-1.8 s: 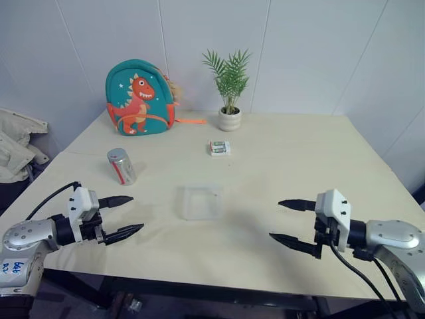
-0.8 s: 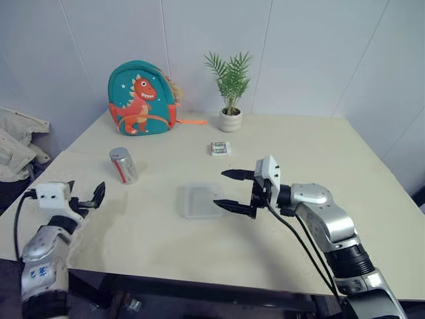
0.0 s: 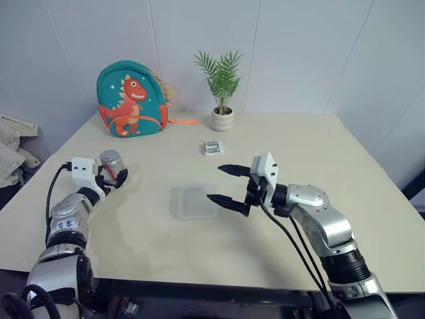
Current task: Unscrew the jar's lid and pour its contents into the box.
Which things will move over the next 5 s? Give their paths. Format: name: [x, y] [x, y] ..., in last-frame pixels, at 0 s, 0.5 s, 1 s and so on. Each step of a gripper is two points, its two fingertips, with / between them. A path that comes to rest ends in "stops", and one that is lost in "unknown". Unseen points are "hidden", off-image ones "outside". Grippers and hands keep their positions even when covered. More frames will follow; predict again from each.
silver can-shaped jar: [114, 169] [114, 169] [122, 162] [144, 176] [167, 192] [181, 200] [184, 199] [189, 202] [194, 205] [199, 211] [201, 213]
round gray lid: [110, 156] [109, 156] [117, 150] [139, 161] [164, 175] [179, 183] [182, 183] [187, 185] [192, 188] [197, 193] [199, 196]
left gripper: [103, 165]/[127, 169] [102, 165]/[121, 169] [111, 160]/[127, 163] [136, 169]/[146, 180] [162, 182]/[167, 196] [177, 190]/[180, 204] [181, 189]/[184, 204] [185, 191]/[189, 207] [189, 194]/[193, 209] [194, 199]/[197, 215] [196, 201]/[199, 218]
right gripper: [218, 167]/[207, 195] [221, 167]/[209, 194] [223, 169]/[211, 195] [215, 171]/[205, 201] [200, 168]/[186, 196] [187, 167]/[171, 192] [184, 170]/[169, 193] [186, 174]/[175, 197] [188, 179]/[182, 200] [192, 184]/[189, 206] [189, 183]/[190, 209]

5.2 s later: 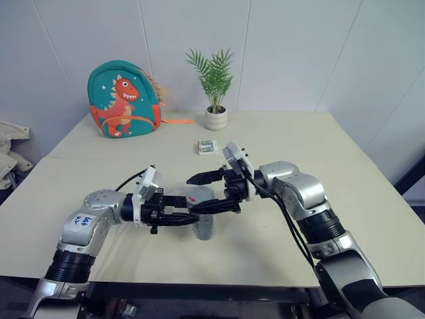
silver can-shaped jar: [202, 214] [196, 208] [197, 207] [197, 205] [197, 205] [195, 202] stops
round gray lid: [200, 196] [195, 191] [195, 190] [195, 188] [195, 188] [193, 185] stops
left gripper: [197, 202]/[200, 219] [191, 197]/[196, 213] [192, 196]/[196, 211] [192, 194]/[196, 210] [192, 195]/[196, 210] [191, 193]/[195, 207] stops
right gripper: [186, 182]/[189, 210] [184, 171]/[180, 198] [181, 170]/[177, 196] [198, 167]/[194, 192] [212, 164]/[207, 186] [185, 170]/[180, 195] [185, 166]/[179, 192] [213, 161]/[207, 183] [184, 173]/[180, 199] [180, 172]/[174, 197] [195, 170]/[189, 192]

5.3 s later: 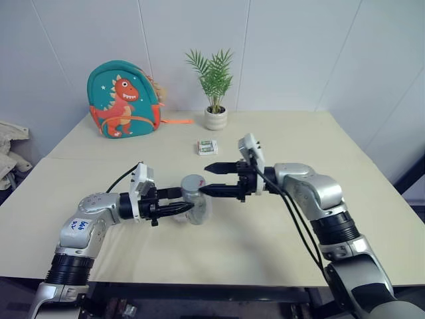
right gripper: [204, 168]/[199, 189] [206, 165]/[200, 185] [191, 170]/[184, 194] [185, 172]/[179, 197] [193, 170]/[187, 194] [197, 170]/[193, 194] [203, 167]/[199, 189] [203, 166]/[199, 189] [196, 170]/[191, 193] [188, 174]/[184, 198] [185, 175]/[182, 196]

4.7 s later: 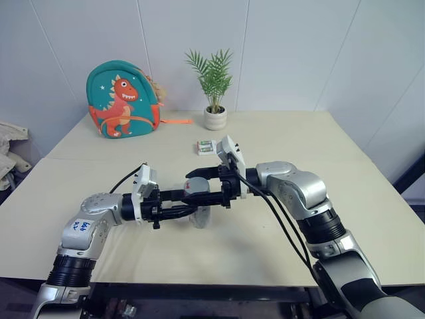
silver can-shaped jar: [199, 203] [199, 203] [196, 203] [197, 193] [183, 185] [167, 175] [155, 164] [169, 165] [178, 154] [183, 153] [177, 158]
round gray lid: [197, 186] [197, 184] [240, 154] [273, 196] [273, 203] stops
left gripper: [194, 194]/[198, 209] [195, 193]/[199, 207] [191, 193]/[195, 207] [191, 184]/[197, 197] [177, 176]/[184, 188] [160, 167]/[169, 178] [147, 157]/[158, 169] [163, 158]/[174, 171] [172, 147]/[178, 159] [181, 158]/[187, 154] [177, 162]/[182, 161]
right gripper: [185, 175]/[181, 200] [185, 175]/[183, 193] [234, 146]/[226, 157] [271, 187]/[260, 195] [271, 184]/[260, 200] [270, 174]/[259, 198] [268, 178]/[256, 205] [256, 179]/[246, 211] [257, 185]/[248, 216] [252, 177]/[239, 205] [248, 176]/[234, 201]

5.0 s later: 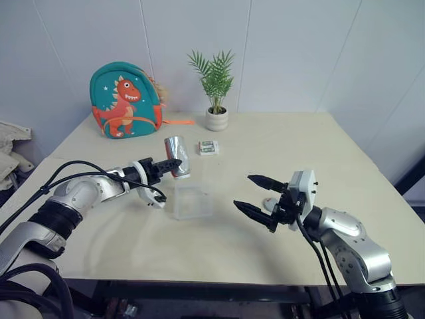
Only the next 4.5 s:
silver can-shaped jar: [177, 158] [172, 158] [166, 158] [159, 158] [182, 137] [187, 144] [138, 148] [116, 170] [112, 178] [112, 178]
left gripper: [177, 162]/[182, 161] [169, 159]/[177, 161] [160, 156]/[170, 161] [151, 153]/[164, 161] [181, 145]/[187, 141] [185, 150]/[191, 148] [132, 142]/[143, 156] [104, 169]/[121, 169] [91, 186]/[114, 185] [69, 205]/[99, 207]
right gripper: [248, 176]/[234, 201] [246, 177]/[233, 202] [249, 179]/[237, 205] [251, 181]/[240, 208] [250, 178]/[236, 203] [246, 172]/[232, 196] [244, 175]/[232, 199] [232, 174]/[224, 204] [227, 178]/[221, 209] [230, 180]/[225, 211]

